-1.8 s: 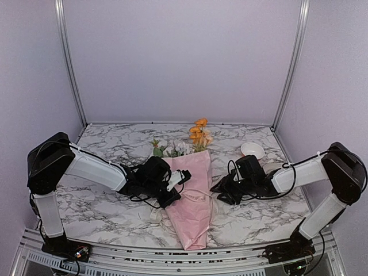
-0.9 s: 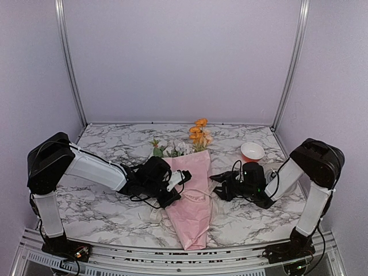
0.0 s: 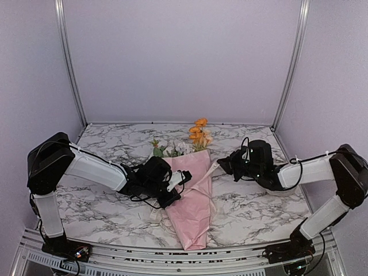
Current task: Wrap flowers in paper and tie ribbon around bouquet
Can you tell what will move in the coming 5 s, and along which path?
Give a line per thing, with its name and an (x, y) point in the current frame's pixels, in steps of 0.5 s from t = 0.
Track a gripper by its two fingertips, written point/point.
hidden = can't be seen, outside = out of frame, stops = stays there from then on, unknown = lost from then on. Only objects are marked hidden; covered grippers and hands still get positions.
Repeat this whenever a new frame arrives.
pink paper-wrapped flower bouquet: (187, 185) (187, 185) (187, 182) (187, 175) (187, 170) stops
cream printed ribbon: (187, 193) (184, 194) (181, 197) (181, 200) (185, 203) (188, 205) stops
robot's left gripper: (179, 199)/(179, 199) (178, 198)/(178, 198) (177, 193)/(177, 193) (180, 187)/(180, 187) (188, 203)/(188, 203) (187, 206)/(187, 206) stops
robot's right gripper: (218, 161)/(218, 161) (189, 168)/(189, 168) (189, 213)/(189, 213) (197, 204)/(198, 204) (199, 197)/(199, 197) (199, 199)/(204, 200) (205, 184)/(210, 186) (188, 187)/(193, 186) (185, 194)/(192, 194) (184, 198)/(184, 198) (192, 178)/(192, 178)

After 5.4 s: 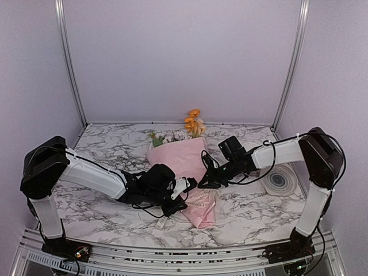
cream printed ribbon: (190, 204) (187, 206) (184, 209) stops
robot's left gripper: (185, 205)/(186, 208) (185, 203)/(188, 219) (173, 183)/(179, 193) (176, 192)/(181, 203) (177, 200)/(177, 200) (179, 191)/(179, 191) (177, 189)/(180, 197) (178, 192)/(180, 204) (183, 199)/(183, 201) (180, 194)/(180, 194) (188, 169)/(188, 169)

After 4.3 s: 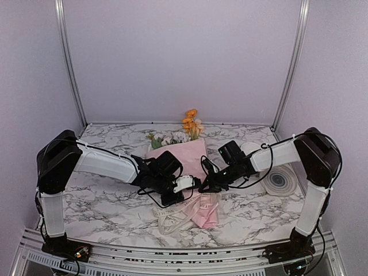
cream printed ribbon: (184, 209) (183, 207) (183, 205) (183, 205) (183, 205) (183, 205) (183, 205) (183, 205) (183, 199) (183, 191) (183, 186)
robot's left gripper: (182, 199)/(182, 199) (181, 175)/(181, 175) (191, 175)/(191, 175) (192, 176)/(192, 176) (192, 176)/(195, 179) (152, 178)/(163, 184) (143, 192)/(161, 199) (159, 198)/(162, 200) (151, 193)/(151, 193) (126, 180)/(126, 180) (109, 173)/(109, 173)
robot's right gripper: (199, 191)/(199, 191) (196, 189)/(197, 189) (195, 175)/(198, 177) (195, 176)/(201, 178) (198, 179)/(198, 179) (202, 179)/(202, 179) (202, 179)/(202, 179) (202, 179)/(202, 179) (202, 179)/(202, 179) (221, 172)/(221, 172) (247, 168)/(247, 168)

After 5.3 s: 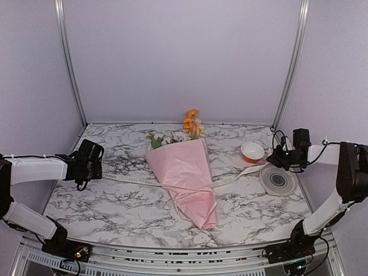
pink paper-wrapped flower bouquet: (186, 171) (186, 170) (183, 162) (180, 156) (179, 157) stops
cream printed ribbon: (183, 189) (185, 193) (185, 190) (185, 188) (184, 188) (184, 189) (181, 189) (178, 189) stops
robot's left gripper: (92, 170)/(92, 170) (77, 169)/(77, 169) (68, 166)/(68, 166) (58, 167)/(58, 167) (53, 170)/(53, 170) (85, 157)/(85, 157) (146, 149)/(157, 157) (200, 133)/(212, 145) (201, 136)/(201, 136) (195, 126)/(195, 126) (200, 126)/(200, 126)
robot's right gripper: (267, 159)/(267, 159) (287, 163)/(287, 163) (292, 159)/(292, 159) (306, 160)/(306, 160) (305, 160)/(305, 160) (272, 121)/(272, 121) (223, 100)/(223, 100) (203, 96)/(203, 96) (203, 102)/(208, 103) (203, 164)/(211, 162) (193, 149)/(201, 148)

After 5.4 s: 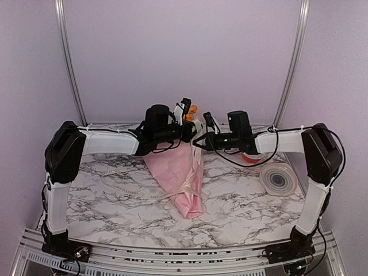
cream printed ribbon: (177, 189) (178, 188) (179, 188) (180, 187) (182, 186) (192, 188) (210, 212) (212, 219) stops
robot's left gripper: (201, 127)/(201, 127) (174, 149)/(184, 154) (156, 187)/(164, 199) (157, 194)/(161, 202) (157, 194)/(157, 194) (140, 190)/(140, 190) (123, 189)/(123, 189) (141, 185)/(146, 186) (176, 166)/(182, 171) (180, 170)/(187, 176) (181, 171)/(187, 176)
robot's right gripper: (193, 143)/(193, 143) (196, 143)/(196, 143) (199, 143)/(199, 143) (199, 144)/(199, 144) (206, 143)/(206, 143) (247, 155)/(247, 155) (267, 168)/(267, 168) (260, 167)/(260, 167) (257, 153)/(265, 156) (228, 147)/(243, 148) (198, 182)/(206, 187)

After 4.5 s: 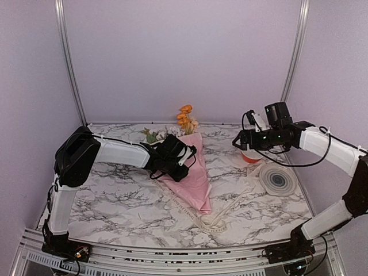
pink paper-wrapped flower bouquet: (181, 163) (181, 163) (181, 163) (181, 163) (178, 159) (173, 155) (173, 155) (173, 155) (173, 155) (173, 156) (172, 159)
cream printed ribbon: (211, 219) (211, 219) (211, 219) (211, 219) (211, 219) (211, 219) (211, 219) (207, 217) (188, 204) (151, 174) (144, 164)
robot's left gripper: (180, 170)/(186, 175) (181, 171)/(187, 176) (181, 171)/(187, 177) (180, 171)/(187, 177) (178, 169)/(184, 179) (193, 214)/(192, 231) (196, 216)/(194, 227) (191, 222)/(191, 222) (145, 174)/(145, 174) (124, 167)/(124, 167) (121, 161)/(121, 161)
robot's right gripper: (232, 144)/(248, 145) (199, 182)/(207, 187) (195, 181)/(202, 187) (195, 182)/(198, 185) (194, 181)/(194, 181) (192, 174)/(192, 174) (193, 175)/(193, 175) (193, 175)/(193, 175) (193, 174)/(193, 174) (194, 174)/(194, 174) (191, 179)/(191, 179)

